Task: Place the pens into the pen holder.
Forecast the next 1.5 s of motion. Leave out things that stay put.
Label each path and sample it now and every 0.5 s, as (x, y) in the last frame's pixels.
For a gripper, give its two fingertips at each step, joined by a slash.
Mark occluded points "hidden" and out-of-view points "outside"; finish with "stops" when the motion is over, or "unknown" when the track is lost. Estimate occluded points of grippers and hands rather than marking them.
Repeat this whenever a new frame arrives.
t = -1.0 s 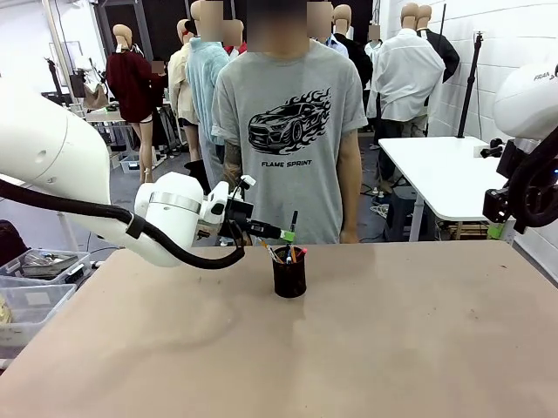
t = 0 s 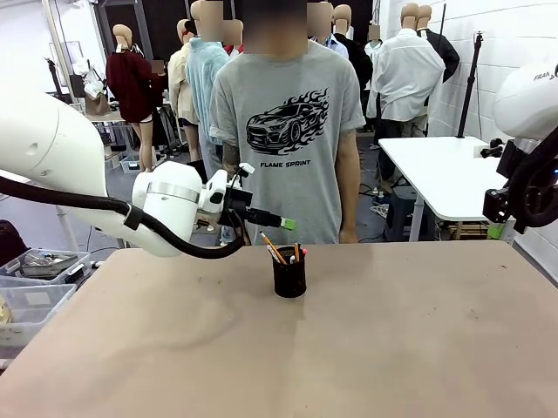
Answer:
robot's left gripper: (294, 226)/(286, 222) (257, 186)/(246, 183) (155, 211)/(134, 204) (110, 223)/(78, 217)

